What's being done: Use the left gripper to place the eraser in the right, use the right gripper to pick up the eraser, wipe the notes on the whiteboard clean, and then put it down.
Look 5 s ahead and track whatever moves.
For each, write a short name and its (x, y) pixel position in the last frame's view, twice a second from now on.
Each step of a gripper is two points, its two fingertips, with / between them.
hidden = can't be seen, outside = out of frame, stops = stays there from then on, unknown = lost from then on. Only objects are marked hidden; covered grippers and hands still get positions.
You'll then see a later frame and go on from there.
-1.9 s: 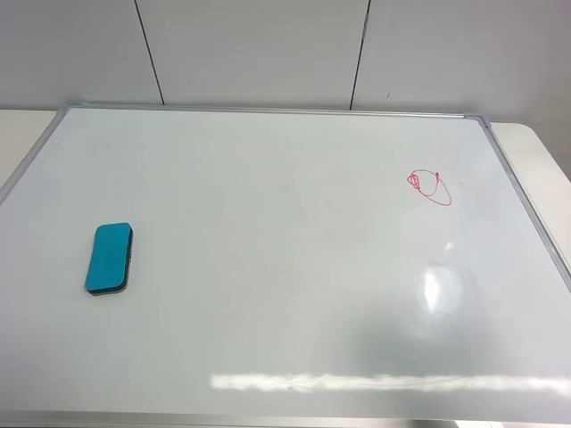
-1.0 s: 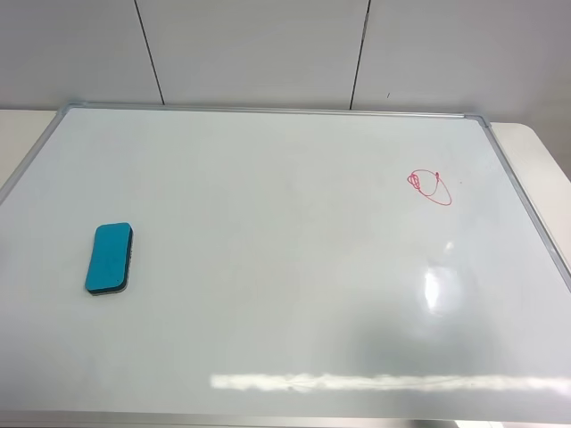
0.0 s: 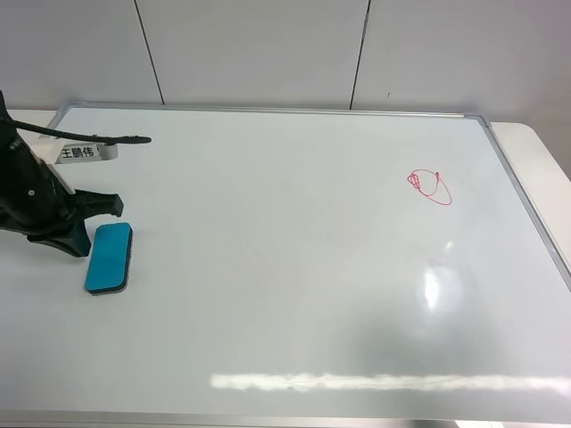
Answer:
teal whiteboard eraser: (110, 259) (110, 259) (177, 245) (281, 248) (389, 261) (444, 267) stops
left black gripper: (89, 250)/(83, 257) (106, 250)/(100, 257) (171, 238)/(166, 245) (273, 242)/(268, 248) (382, 253)/(376, 259) (438, 259)/(432, 264) (410, 154)/(402, 161) (242, 83)/(236, 92) outside outside outside

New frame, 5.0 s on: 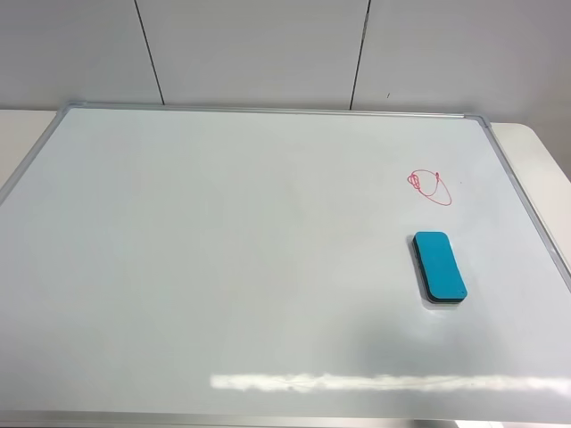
right black gripper: outside outside outside outside outside (517, 193)/(569, 220) (456, 238)/(541, 260) (424, 263)/(503, 274) (405, 255)/(480, 257) (400, 264)/(473, 263) (406, 270)/(463, 268)

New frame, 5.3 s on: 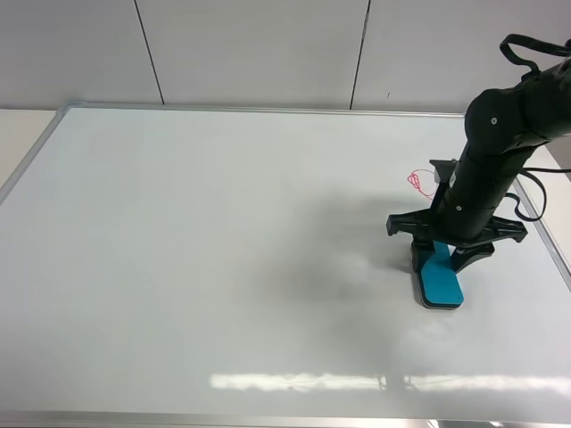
teal whiteboard eraser: (437, 273) (437, 210) (442, 201) (448, 192) (473, 189) (446, 191) (405, 176) (441, 160) (441, 161) (366, 161) (338, 164)
right black gripper: (417, 271)/(455, 271) (415, 209)/(453, 208) (422, 200)/(457, 201) (430, 190)/(462, 193) (455, 188)/(487, 189) (428, 193)/(460, 187) (388, 177)/(416, 172) (424, 160)/(453, 158) (424, 162)/(452, 159) (348, 163)/(376, 155) (319, 165)/(350, 160)

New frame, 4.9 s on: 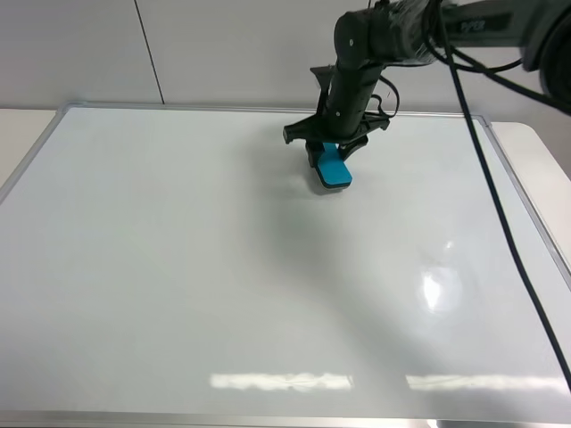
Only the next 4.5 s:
teal whiteboard eraser: (331, 164) (358, 165) (406, 264) (401, 276) (397, 284) stops
right black gripper: (313, 166)/(343, 160) (339, 162)/(373, 163) (385, 258)/(424, 264) (372, 271)/(429, 271) (384, 259)/(454, 256) (472, 165)/(540, 173) outside outside outside outside

